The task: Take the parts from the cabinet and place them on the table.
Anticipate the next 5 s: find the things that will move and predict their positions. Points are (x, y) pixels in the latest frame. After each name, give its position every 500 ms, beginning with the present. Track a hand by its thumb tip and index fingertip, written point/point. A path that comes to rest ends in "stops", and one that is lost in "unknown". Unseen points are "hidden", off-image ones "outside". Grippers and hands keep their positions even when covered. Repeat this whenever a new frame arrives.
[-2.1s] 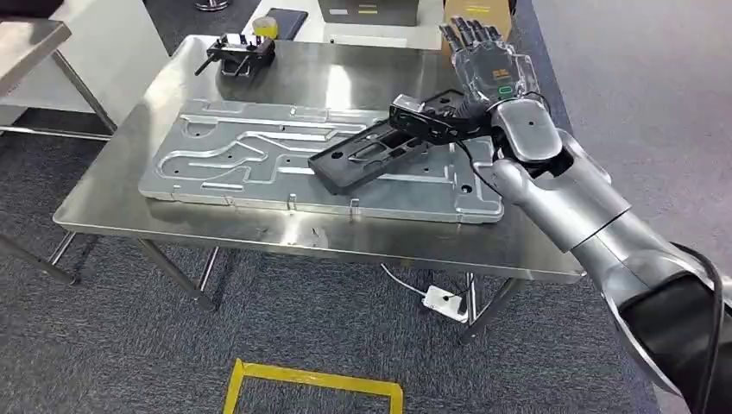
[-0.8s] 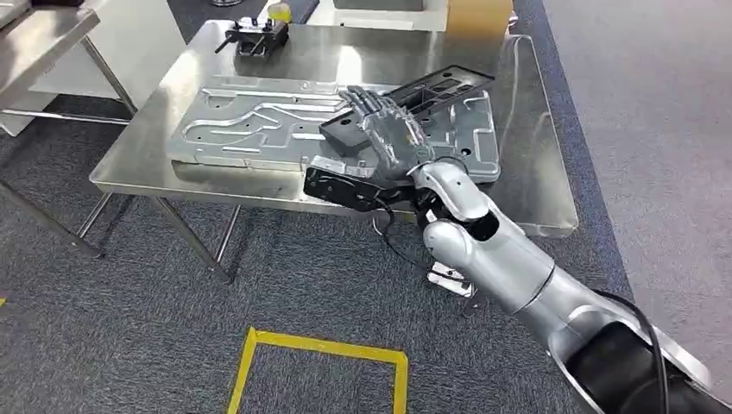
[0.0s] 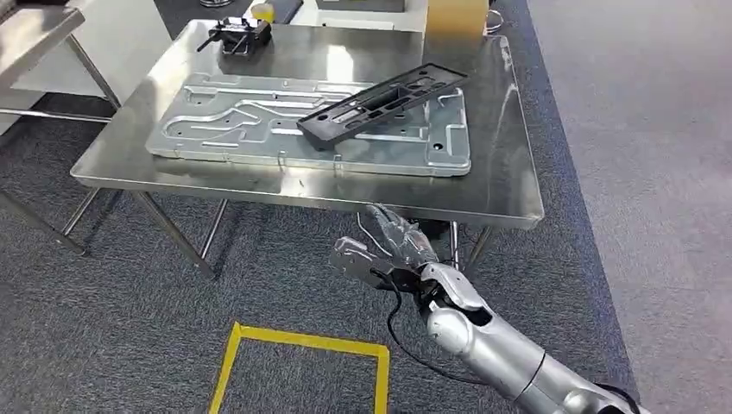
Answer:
right five-fingered robot hand: (379, 238)/(368, 207) (382, 250)/(373, 218) (420, 295)/(417, 265) outside outside outside outside outside outside outside outside

